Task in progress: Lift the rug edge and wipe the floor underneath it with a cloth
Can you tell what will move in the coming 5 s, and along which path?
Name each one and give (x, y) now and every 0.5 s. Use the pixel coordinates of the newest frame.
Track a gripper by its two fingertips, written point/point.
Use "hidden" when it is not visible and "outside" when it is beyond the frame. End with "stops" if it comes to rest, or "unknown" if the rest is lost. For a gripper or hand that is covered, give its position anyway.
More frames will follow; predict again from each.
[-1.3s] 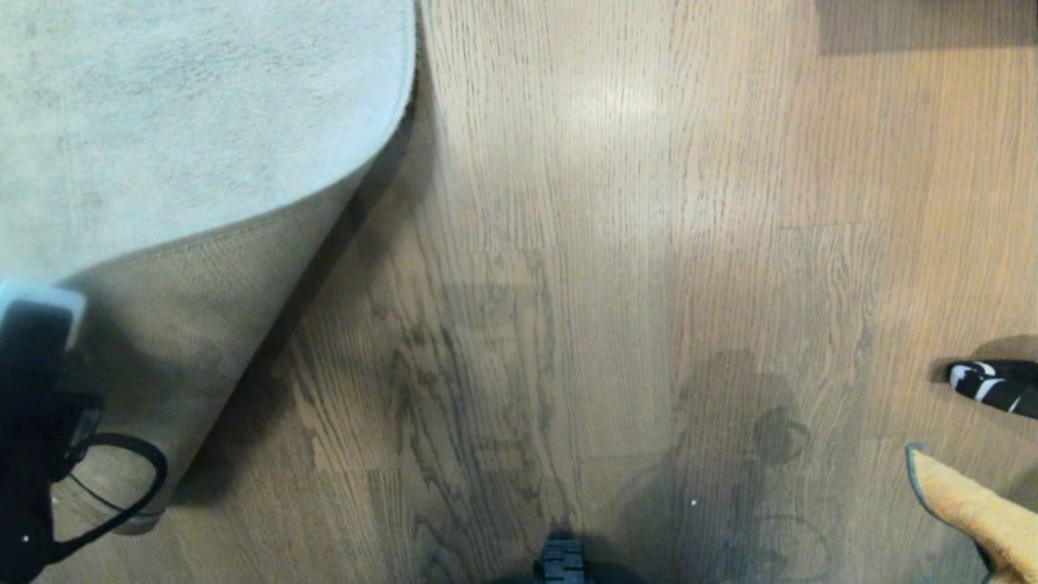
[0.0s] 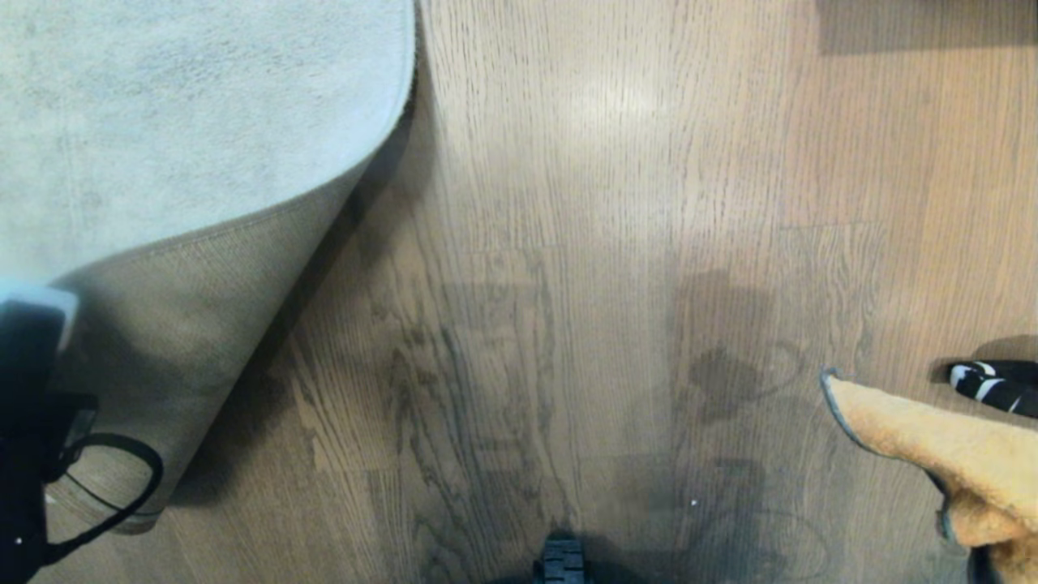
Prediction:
orange cloth: (963, 466) (791, 459) (620, 452) (447, 450) (276, 505) (280, 506) (298, 516) (304, 518) (332, 475) (347, 438) (354, 420)
right gripper: outside outside outside (474, 505)/(481, 489) (306, 558)/(315, 544) (294, 554)/(304, 542) (304, 562)/(314, 551) (308, 558)/(318, 547) (332, 509)/(341, 498) (349, 471)/(358, 459) (356, 453)/(366, 441)

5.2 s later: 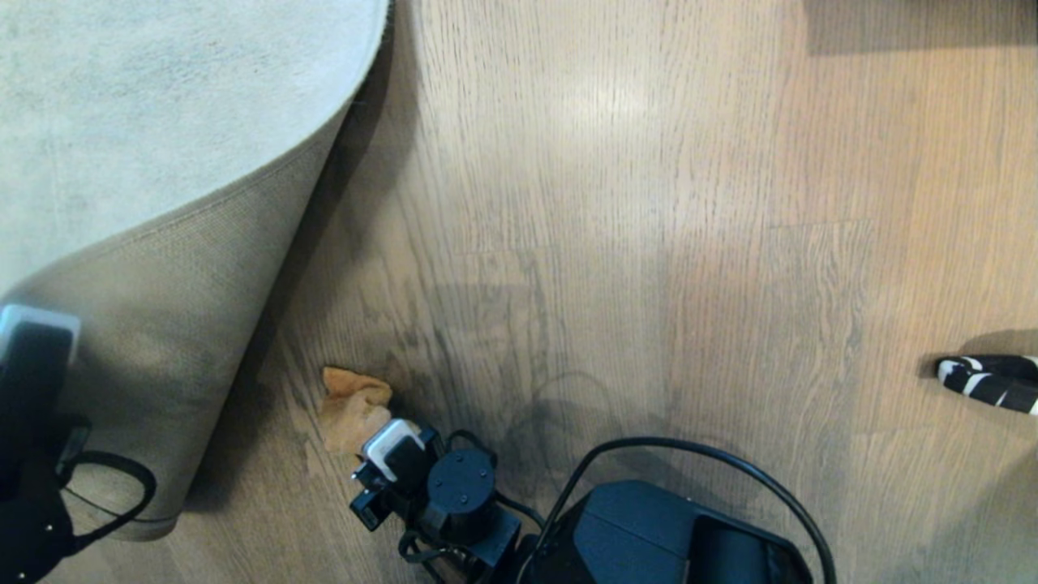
orange cloth: (357, 415) (377, 365) (397, 315) (406, 328) (381, 399) (386, 425) (402, 405) (422, 370) (442, 335) (412, 406) (387, 398)
left gripper: (7, 339)/(19, 342) (6, 340)/(19, 343) (5, 341)/(18, 344) (5, 343)/(18, 346) (7, 348)/(20, 351) (9, 353)/(22, 357) (10, 357)/(23, 361) (10, 359)/(23, 362) (10, 360)/(23, 363) (10, 363)/(23, 366) (12, 368)/(25, 371)
right gripper: (358, 448)/(368, 436) (387, 389)/(396, 378) (415, 331)/(423, 320) (430, 368)/(438, 357) (384, 447)/(393, 436) (396, 466)/(405, 454) (418, 441)/(427, 430) (432, 416)/(441, 405) (446, 391)/(455, 380) (410, 456)/(419, 445) (389, 440)/(399, 429)

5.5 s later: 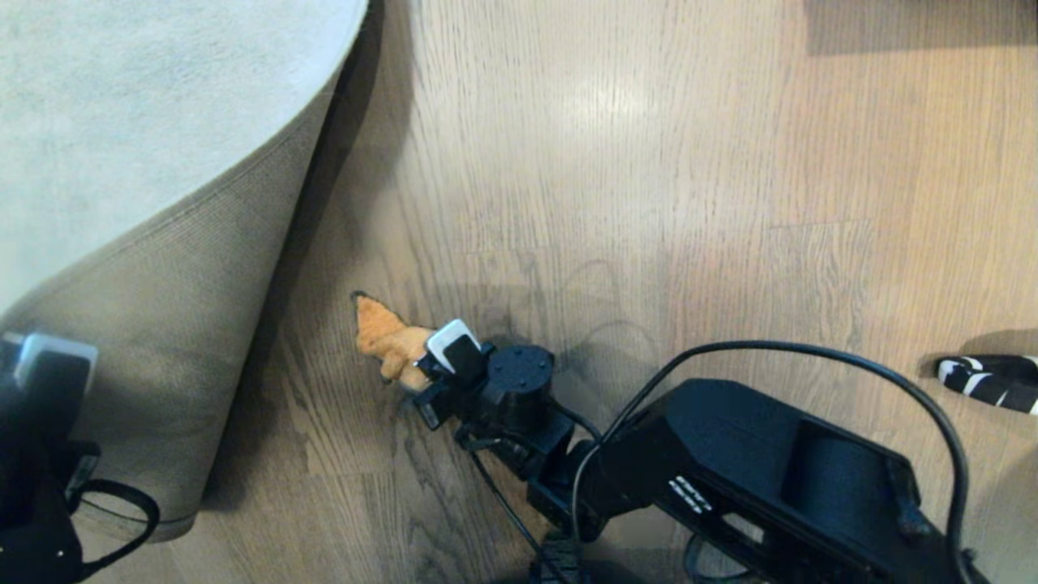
light grey rug: (146, 217) (145, 218) (145, 219) (142, 222) (137, 227) (133, 232) stops
orange cloth: (394, 344) (454, 322) (513, 301) (616, 277) (748, 251) (881, 226) (951, 244) (979, 312) (991, 376) (955, 476) (939, 518)
left gripper: (15, 368)/(28, 371) (13, 372)/(26, 375) (11, 375)/(24, 378) (8, 385)/(18, 388) (4, 399)/(10, 403) (1, 414)/(3, 417) (0, 420)/(0, 423) stops
right gripper: (412, 365)/(422, 354) (464, 348)/(474, 337) (516, 331)/(526, 320) (616, 305)/(625, 293) (748, 271)/(756, 259) (879, 238)/(887, 225) (973, 258)/(981, 245) (1028, 339)/(1034, 326) outside outside outside

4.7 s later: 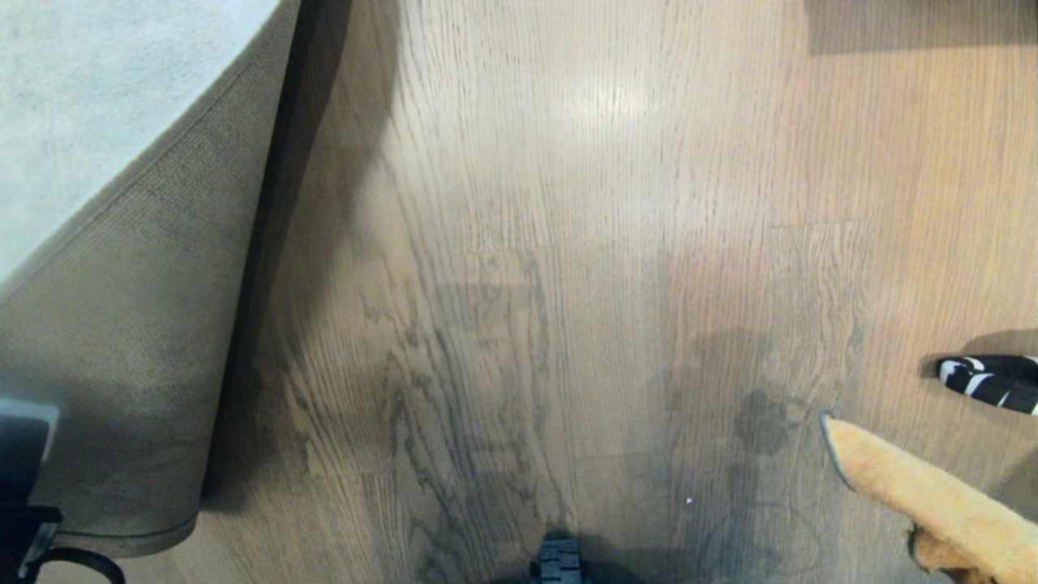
orange cloth: (941, 511) (939, 521) (938, 526) (946, 523) (960, 512) (976, 497) stops

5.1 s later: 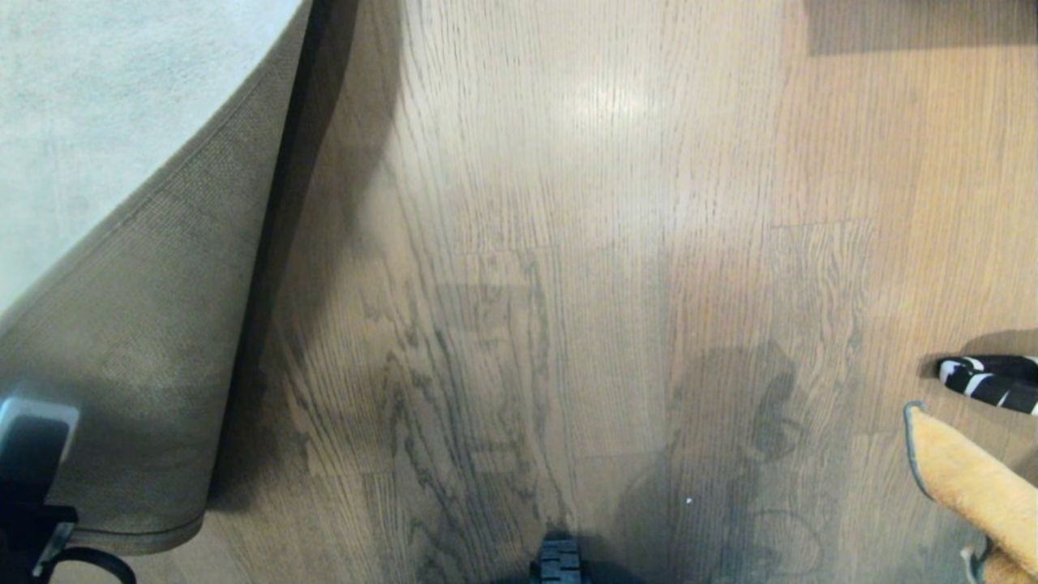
light grey rug: (131, 235) (142, 231) (155, 226) (174, 220) (191, 216) (200, 218) (205, 223) (206, 224) (214, 249) (221, 260) (221, 260)
left gripper: (0, 430)/(8, 433) (2, 425)/(13, 428) (11, 424)/(24, 427) (32, 429)/(45, 431) (48, 430)/(76, 430) (37, 417)/(127, 414) (20, 400)/(162, 397) (22, 380)/(178, 377) (9, 339)/(175, 335) (1, 323)/(168, 320) (16, 347)/(138, 347)

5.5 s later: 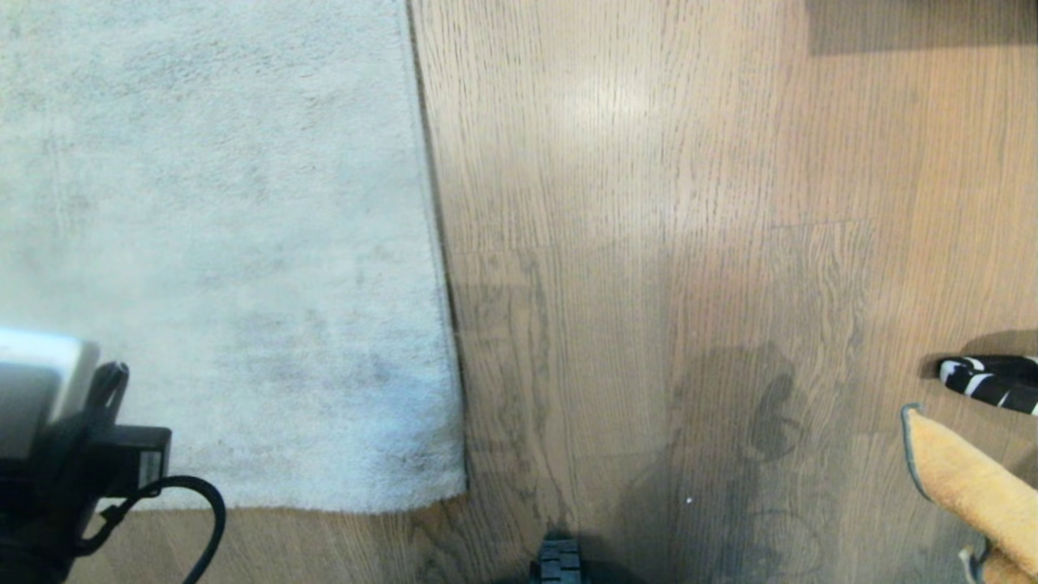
left gripper: (107, 363)/(123, 365) (137, 442)/(150, 443) (167, 521)/(177, 521) (202, 582)/(208, 582) (254, 581)/(260, 582) (302, 554)/(308, 560) (345, 492)/(350, 498) (374, 489)/(377, 497) (381, 467)/(384, 475) (379, 447)/(382, 455) (377, 427)/(380, 435)

